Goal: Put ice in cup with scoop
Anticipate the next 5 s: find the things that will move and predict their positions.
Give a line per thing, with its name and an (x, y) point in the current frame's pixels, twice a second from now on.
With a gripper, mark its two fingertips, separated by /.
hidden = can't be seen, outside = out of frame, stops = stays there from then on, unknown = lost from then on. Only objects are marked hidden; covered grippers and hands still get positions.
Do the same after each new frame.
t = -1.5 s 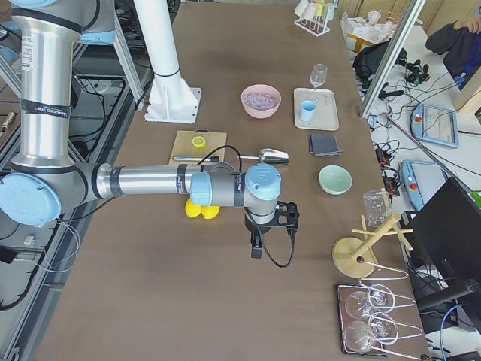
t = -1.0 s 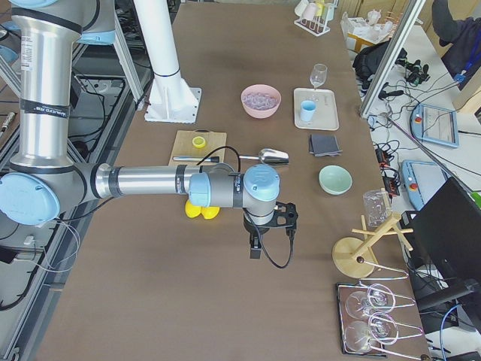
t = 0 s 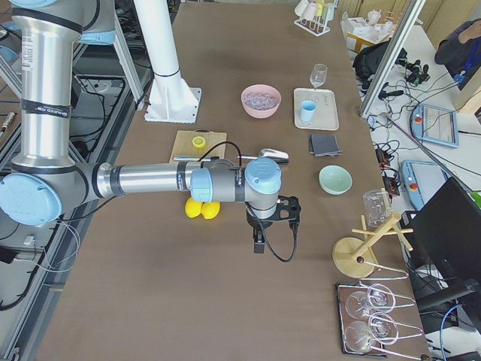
robot's left gripper: outside outside outside outside (280, 15)/(270, 17) (277, 34)/(264, 34) (273, 49)/(259, 50) (272, 59)/(257, 60) (269, 70)/(254, 70) (270, 75)/(255, 75) (271, 77)/(256, 77)
robot's right gripper: (259, 222)/(258, 248) (262, 194)/(263, 218) (260, 160)/(261, 181) (251, 151)/(252, 169) (247, 143)/(248, 160) (246, 146)/(247, 161) (245, 149)/(246, 164) (246, 153)/(248, 168) stops

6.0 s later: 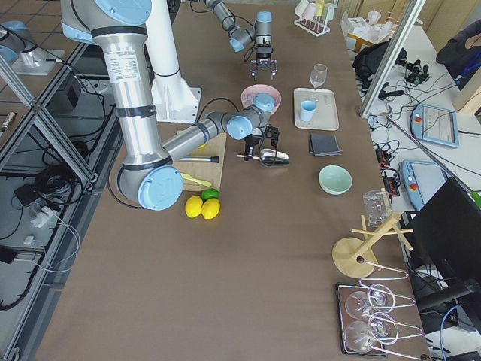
metal ice scoop: (268, 157) (275, 148) (279, 141) (281, 136) (281, 130) (275, 123) (267, 113) (256, 100) (246, 89) (245, 94) (245, 95)
robot's right gripper: (245, 156)/(245, 159) (247, 150)/(248, 153) (266, 153)/(269, 156) (269, 153)/(272, 156) (260, 136)/(264, 139) (257, 132)/(261, 135) (250, 115)/(254, 117) (235, 93)/(239, 96) (230, 88)/(233, 91) stops

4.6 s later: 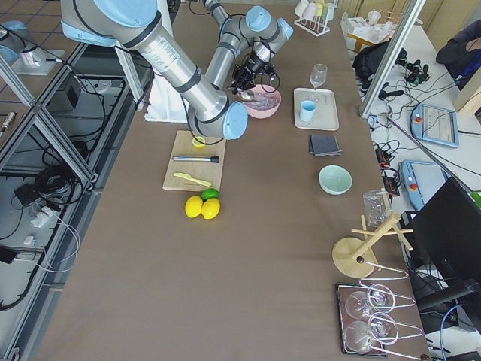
metal ice scoop: (245, 95) (245, 96) (245, 97) (247, 98) (249, 99) (253, 101) (254, 101) (254, 100) (255, 99) (253, 97) (250, 94)
robot's right gripper: (230, 90)/(232, 93) (229, 88)/(231, 91) (228, 91)/(231, 94) (229, 91)/(232, 94) (231, 94)/(233, 97) (234, 99)/(236, 102) (237, 102)/(240, 105) (239, 104)/(242, 106) (242, 108)/(245, 109) (241, 107)/(245, 109) (239, 103)/(243, 104)

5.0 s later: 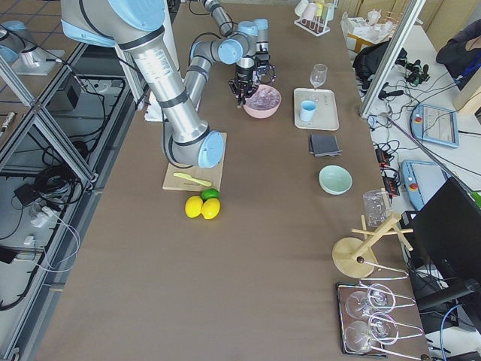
metal ice scoop: (250, 94) (251, 92) (254, 90) (258, 89) (267, 89) (273, 93) (273, 102) (276, 103) (280, 95) (285, 88) (288, 85)
robot's left gripper: (270, 87)/(254, 88) (271, 85)/(256, 87) (275, 76)/(259, 78) (281, 51)/(267, 54) (283, 26)/(270, 31) (281, 10)/(271, 16) (274, 5)/(267, 11) (269, 2)/(265, 8) stops
robot's right gripper: (239, 102)/(243, 103) (239, 99)/(243, 100) (244, 97)/(247, 99) (245, 98)/(249, 100) (249, 98)/(251, 101) (248, 104)/(249, 108) (248, 107)/(248, 111) (248, 105)/(248, 109) (252, 95)/(252, 98) (257, 85)/(257, 88) (269, 82)/(268, 85)

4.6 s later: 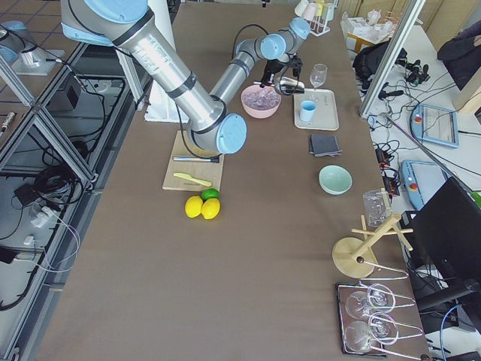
metal ice scoop: (286, 86) (288, 85) (290, 84) (292, 83) (292, 82) (293, 81) (292, 81) (291, 81) (289, 83) (278, 95) (271, 110)
robot's right gripper: (261, 83)/(261, 87) (269, 83)/(268, 86) (267, 82)/(266, 85) (268, 72)/(267, 76) (272, 66)/(270, 69) (272, 65)/(270, 68) (271, 66)/(269, 69) (270, 67)/(269, 70) (266, 68)/(265, 72) (255, 84)/(254, 88) (244, 106)/(243, 109)

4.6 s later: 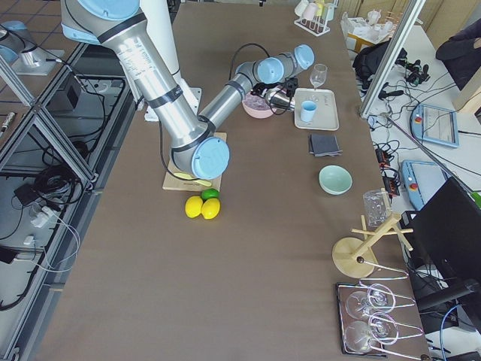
metal ice scoop: (276, 99) (269, 113) (262, 128) (258, 141) (262, 147) (265, 152) (267, 155) stops
robot's right gripper: (253, 89)/(252, 93) (240, 110)/(239, 114) (231, 130)/(231, 133) (233, 141)/(233, 144) (239, 148)/(239, 152) (242, 152)/(242, 156) (242, 153)/(242, 156) (241, 153)/(241, 157) (241, 150)/(240, 159) (242, 143)/(241, 159) (244, 137)/(243, 153)

